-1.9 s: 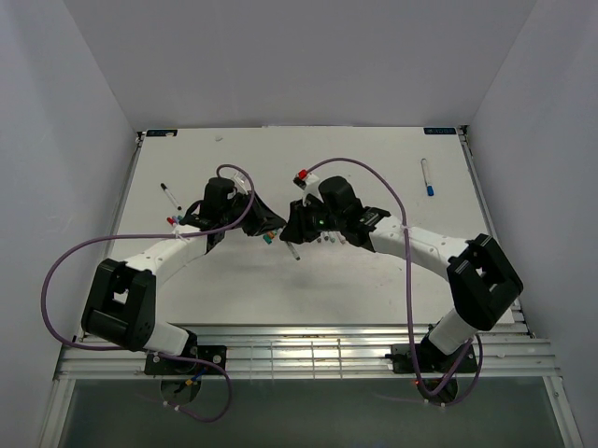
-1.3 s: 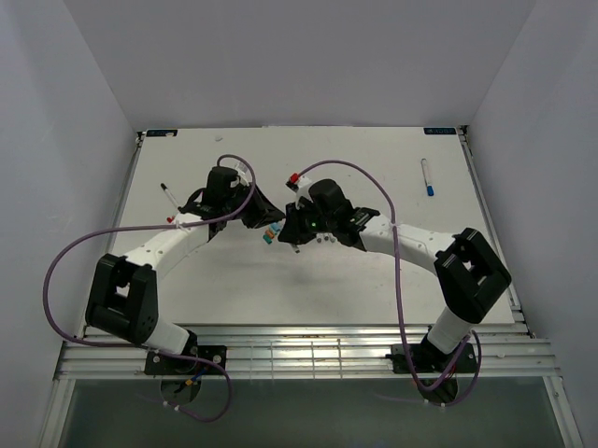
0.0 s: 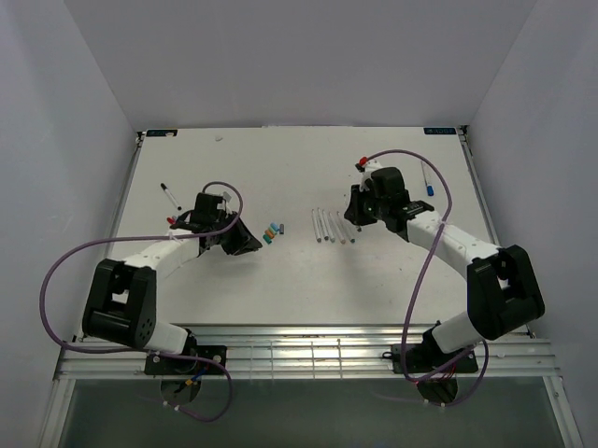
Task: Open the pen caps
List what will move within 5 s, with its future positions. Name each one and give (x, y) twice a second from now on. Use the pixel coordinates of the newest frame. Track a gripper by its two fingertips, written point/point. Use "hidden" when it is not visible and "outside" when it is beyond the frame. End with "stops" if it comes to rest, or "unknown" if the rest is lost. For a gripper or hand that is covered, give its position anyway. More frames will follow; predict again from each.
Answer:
white marker with green tip: (352, 213) (358, 217) (364, 222) (361, 220) (358, 221) stops
white marker with blue tip: (427, 176) (427, 176) (427, 176) (427, 176) (427, 176) (427, 176) (427, 176) (423, 176) (417, 175) (400, 175) (329, 186)
blue cap: (430, 190) (430, 190) (430, 190) (430, 190) (430, 190) (430, 190) (430, 190) (425, 190) (418, 190) (401, 193) (335, 211)
robot's left gripper: (259, 247)/(261, 245) (262, 252)/(265, 250) (263, 246)/(267, 242) (262, 245)/(271, 238) (259, 235)/(270, 225) (259, 233)/(271, 223) (265, 234)/(275, 225) (269, 234)/(279, 225) (270, 235)/(280, 225) (275, 231)/(285, 223) (302, 243)/(312, 238)
robot's right gripper: (346, 215)/(348, 215) (362, 225)/(364, 224) (361, 225)/(363, 225) (357, 224)/(360, 224) (352, 222)/(358, 222) (362, 209)/(373, 208) (414, 168)/(429, 170) (419, 171)/(434, 174) (423, 177)/(426, 178) (396, 175)/(399, 176) (323, 193)/(325, 193)

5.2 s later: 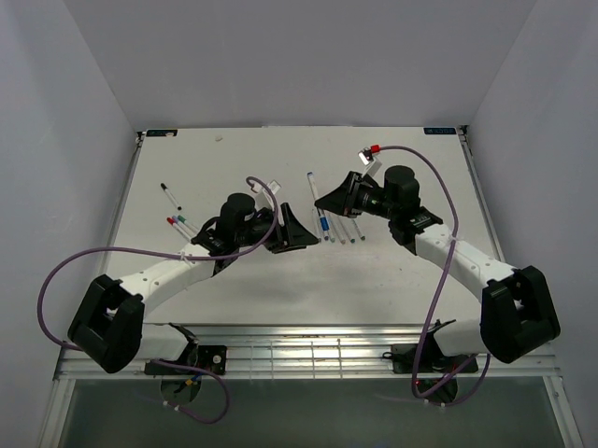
white marker with blue tip: (317, 199) (309, 207) (308, 210) (311, 210) (309, 210) (302, 198) (297, 157) (337, 179) (367, 201) (371, 206) (370, 211)
blue cap: (324, 224) (316, 234) hidden (314, 231) hidden (303, 229) (296, 240) hidden hidden hidden hidden
robot's left gripper: (306, 245)/(318, 240) (312, 238)/(323, 234) (315, 237)/(321, 235) (319, 238)/(321, 237) (318, 241)/(321, 240) (308, 234)/(310, 234) (299, 244)/(302, 244) (273, 246)/(277, 245) (258, 262)/(262, 260) (257, 257)/(265, 253) (256, 255)/(270, 248)
robot's right gripper: (316, 201)/(318, 202) (306, 213)/(307, 213) (306, 214)/(308, 214) (309, 212)/(310, 213) (304, 222)/(305, 222) (295, 212)/(296, 213) (288, 172)/(290, 172) (329, 188)/(333, 188) (364, 212)/(368, 212) (368, 216)/(371, 216) (367, 221)/(370, 220)

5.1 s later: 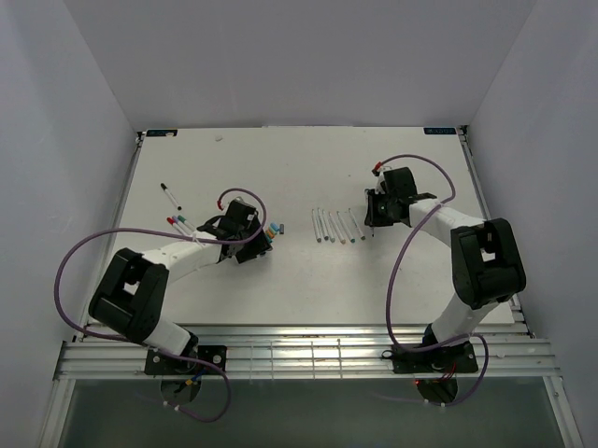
white marker with blue tip: (370, 212) (368, 216) (363, 221) (362, 221) (362, 221) (362, 221) (362, 221) (362, 221) (362, 221) hidden hidden
white marker with black tip: (172, 198) (172, 198) (172, 198) hidden (172, 198) (172, 198) (172, 198) (172, 198) (184, 188) (279, 214) (289, 220)
black cap: (163, 187) (163, 187) (163, 187) hidden (163, 187) (163, 187) hidden hidden hidden (279, 192) (287, 197)
robot's left gripper: (255, 254)/(270, 247) (242, 251)/(266, 237) (219, 233)/(241, 215) (181, 220)/(202, 202) (160, 198)/(178, 184) (154, 195)/(170, 183) (158, 195)/(172, 185) (165, 193)/(166, 192) (174, 174)/(175, 173) (280, 201)/(282, 200) (288, 207)/(289, 206)
robot's right gripper: (367, 222)/(370, 222) (365, 227)/(368, 227) (361, 227)/(369, 226) (341, 223)/(349, 221) (317, 225)/(325, 221) (318, 229)/(326, 224) (318, 229)/(326, 224) (318, 229)/(326, 225) (311, 234)/(322, 229) (288, 232)/(296, 226) (284, 229)/(289, 226)

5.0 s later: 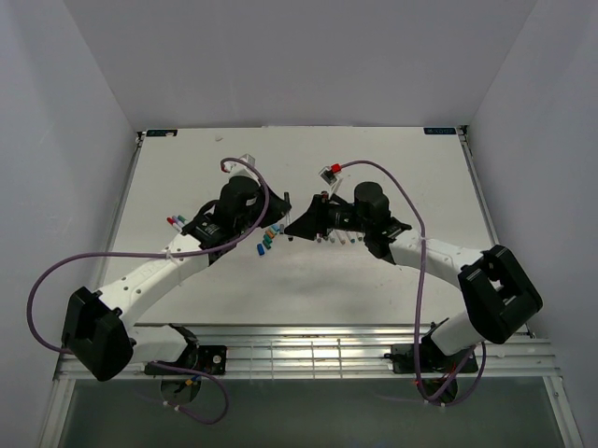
white marker with black tip: (289, 219) (289, 223) (291, 232) (291, 232) (289, 232) (289, 224) (291, 224) (288, 226) (278, 229) hidden (383, 208)
black cap: (287, 197) (283, 199) hidden hidden hidden hidden (281, 205) (280, 204) (257, 182) (247, 204) (249, 253)
robot's left gripper: (288, 206)/(289, 205) (286, 209)/(288, 208) (274, 206)/(291, 200) (283, 206)/(291, 203) (285, 208)/(289, 206) (285, 200)/(288, 199) (286, 195)/(289, 193) (281, 197)/(284, 196) (258, 177)/(261, 175) (244, 193)/(247, 191) (249, 253)/(252, 251)
robot's right gripper: (284, 229)/(290, 226) (283, 227)/(284, 227) (286, 238)/(286, 238) (285, 238)/(285, 238) (283, 238)/(283, 238) (283, 232)/(284, 232) (294, 223)/(297, 222) (284, 232)/(285, 232) (277, 230)/(280, 228) (342, 226)/(345, 225) (380, 212)/(382, 212)

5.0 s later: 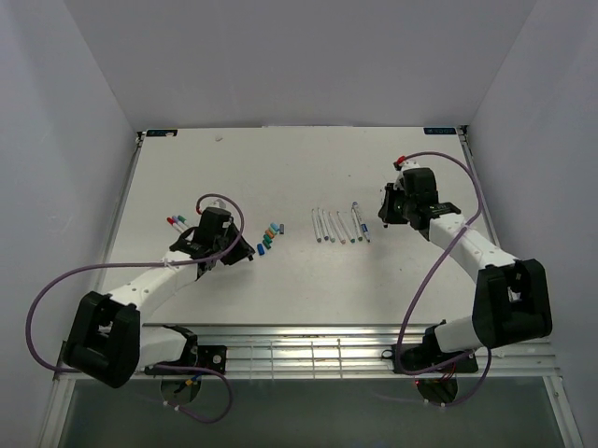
white marker with black tip: (383, 208) (377, 216) (372, 223) (370, 226) stops
white marker with green tip: (194, 229) (194, 229) (194, 229) (194, 229) (194, 229) (194, 229) (194, 229) (194, 229) (200, 224) (215, 213) (265, 193)
green cap: (181, 218) (181, 218) (181, 218) hidden hidden hidden hidden hidden hidden hidden (263, 172)
robot's left gripper: (250, 252)/(253, 251) (254, 255)/(258, 253) (247, 253)/(264, 243) (236, 233)/(259, 220) (195, 218)/(216, 202) (193, 218)/(210, 206) (192, 224)/(207, 214) (193, 231)/(206, 222) (199, 230)/(204, 227) (216, 218)/(216, 218) (276, 208)/(276, 208)
robot's right gripper: (381, 214)/(383, 214) (375, 226)/(377, 226) (371, 228)/(373, 228) (367, 228)/(374, 228) (358, 215)/(366, 214) (343, 219)/(351, 217) (343, 219)/(351, 217) (343, 219)/(351, 217) (344, 221)/(351, 219) (343, 220)/(351, 218) (319, 214)/(326, 213)

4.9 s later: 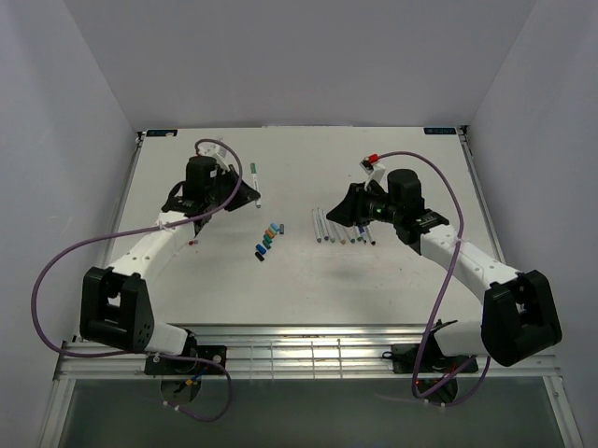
white marker with green tip: (256, 188) (290, 206) (300, 212) (303, 221) (301, 231) (298, 233) (295, 228) (306, 231) (351, 217) (376, 218) (377, 221)
green cap: (253, 168) (290, 184) (300, 190) (301, 199) hidden hidden hidden hidden hidden hidden hidden
robot's left gripper: (259, 196)/(259, 196) (297, 218)/(297, 218) (305, 221)/(305, 221) (292, 221)/(308, 219) (292, 208)/(306, 207) (298, 209)/(302, 209) (294, 208)/(297, 207) (280, 194)/(283, 193) (263, 226)/(266, 225) (256, 259)/(259, 258) (255, 265)/(263, 261)
robot's right gripper: (327, 215)/(334, 213) (302, 211)/(307, 211) (298, 210)/(302, 210) (299, 217)/(300, 217) (295, 232)/(296, 232) (293, 230)/(294, 230) (293, 227)/(294, 227) (302, 231)/(304, 230) (352, 214)/(354, 214) (379, 216)/(381, 216) (374, 221)/(376, 221)

